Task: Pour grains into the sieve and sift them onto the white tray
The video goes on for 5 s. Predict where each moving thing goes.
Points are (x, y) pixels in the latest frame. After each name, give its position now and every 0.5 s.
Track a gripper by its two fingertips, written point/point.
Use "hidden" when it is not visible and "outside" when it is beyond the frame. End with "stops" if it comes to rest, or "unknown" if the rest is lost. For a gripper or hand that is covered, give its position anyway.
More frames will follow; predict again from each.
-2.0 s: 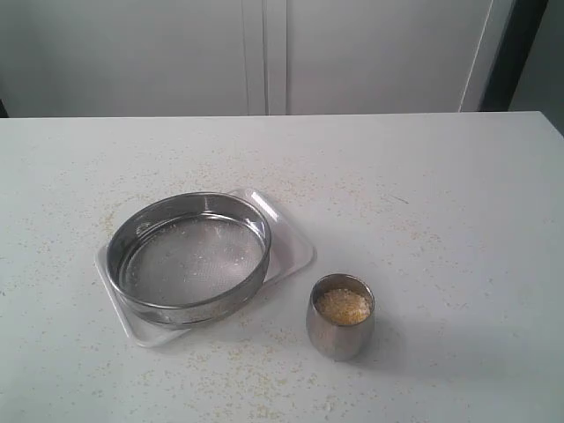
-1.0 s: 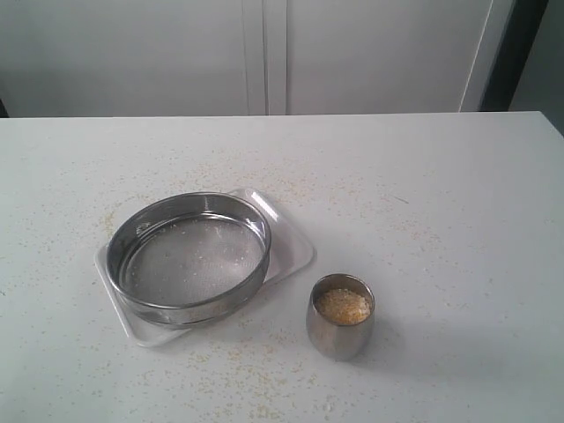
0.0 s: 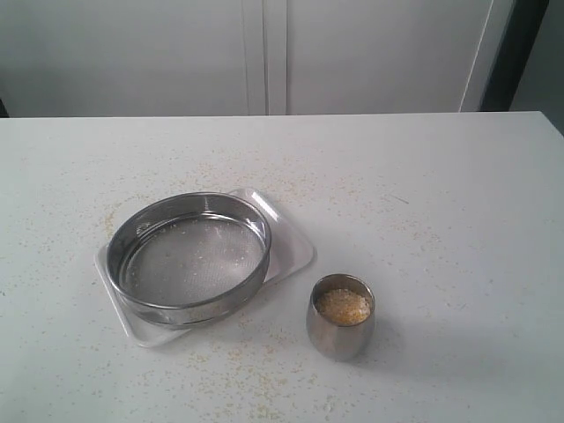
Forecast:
robot's right gripper: outside outside (525, 231)/(525, 231) (471, 283)/(471, 283) (423, 322)/(423, 322) (384, 345)/(413, 318) (350, 353)/(390, 305) (331, 351)/(367, 300) (328, 355)/(370, 295) (327, 350)/(369, 291) (319, 363)/(357, 303)

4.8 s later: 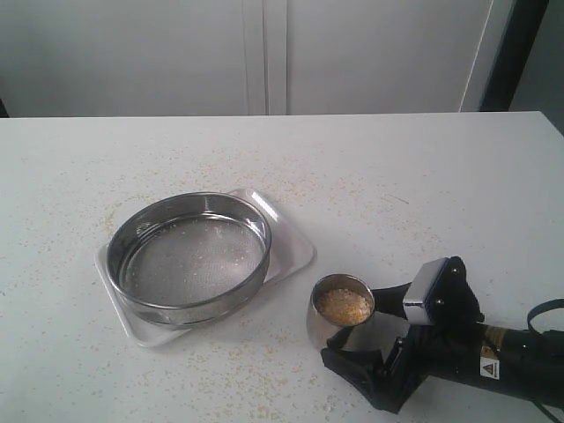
small steel cup: (340, 317) (340, 317) (340, 317) (340, 315) (340, 311) (342, 283) (326, 226) (273, 183) (234, 174) (228, 183) (227, 191)
yellow and white grains: (343, 308) (343, 308) (343, 308) (342, 306) (342, 302) (345, 276) (329, 220) (274, 179) (234, 172) (229, 186) (225, 199)
robot's right gripper: (324, 358)/(364, 300) (306, 359)/(340, 293) (301, 354)/(334, 289) (305, 345)/(330, 295) (305, 344)/(330, 296) (303, 316)/(330, 268) (298, 261)/(330, 213) (241, 202)/(278, 155) (214, 209)/(248, 165) (228, 220)/(252, 169) (238, 218)/(250, 163)

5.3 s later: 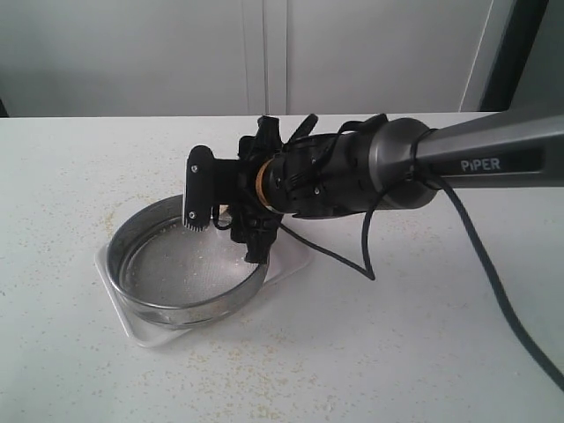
small steel cup: (227, 194) (227, 184) (227, 188) (225, 189) (221, 191) (217, 189) (215, 184) (213, 178) (213, 175) (211, 172) (211, 162)
yellow and white grains: (223, 206) hidden hidden (206, 266) (205, 269) (203, 272) (202, 272) (200, 272) stops
robot's right gripper: (236, 220)/(241, 163) (241, 206)/(240, 149) (243, 206)/(232, 151) (246, 208)/(228, 155) (234, 215)/(211, 163) (240, 207)/(217, 155) (230, 201)/(207, 148) (235, 195)/(210, 142) (234, 191)/(203, 141) (233, 180)/(195, 136) (234, 169)/(191, 127)

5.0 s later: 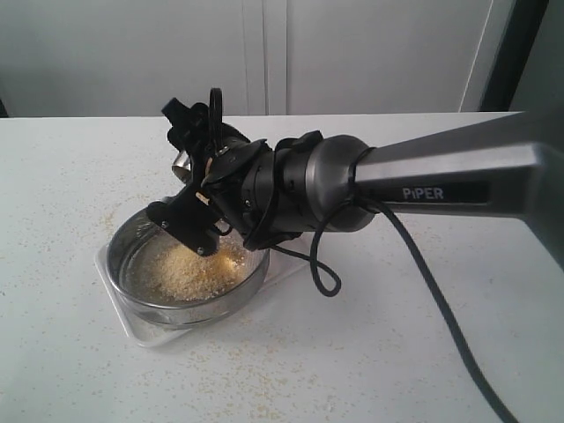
small steel cup: (211, 162) (218, 155) (219, 149) (212, 152) (215, 147) (216, 145) (219, 141) (214, 145) (235, 120) (243, 133) (236, 157)
robot's right gripper: (234, 169)/(191, 127) (240, 165)/(198, 123) (240, 159)/(198, 116) (235, 161)/(194, 117) (236, 158)/(197, 113) (236, 156)/(198, 109) (242, 151)/(208, 101) (231, 160)/(208, 104) (232, 143)/(246, 80) (238, 169)/(268, 111) (194, 199)/(236, 147)

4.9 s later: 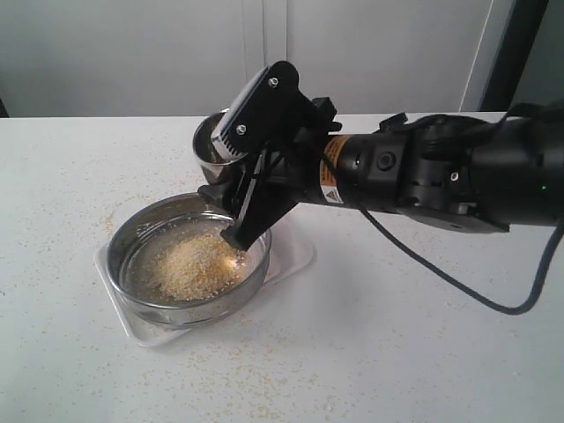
small steel cup: (231, 152) (256, 173) (293, 211) (342, 210) (395, 210) (429, 224) (436, 237) stops
robot's right gripper: (202, 191)/(243, 139) (209, 207)/(250, 158) (246, 242)/(281, 195) (297, 234)/(331, 198) (371, 222)/(409, 200) (395, 240)/(435, 215) (400, 251)/(441, 230) (395, 252)/(446, 229) (399, 220)/(453, 199) (405, 174)/(463, 151) (422, 143)/(436, 137)

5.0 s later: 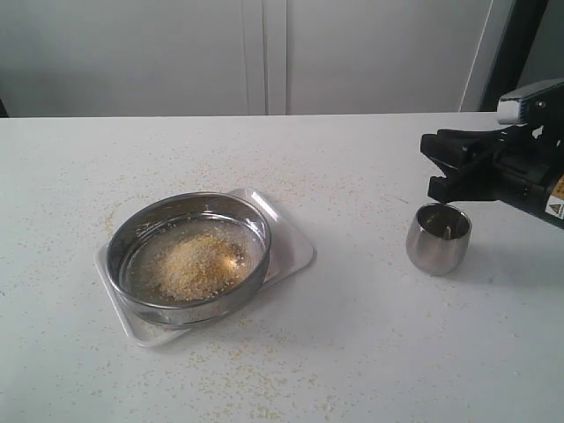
robot's right gripper: (422, 143)/(436, 137) (418, 143)/(419, 143) (459, 143)/(459, 143) (462, 143)/(463, 143) (442, 129)/(442, 129) (454, 79)/(454, 79) outside outside (562, 247)/(562, 247) stops

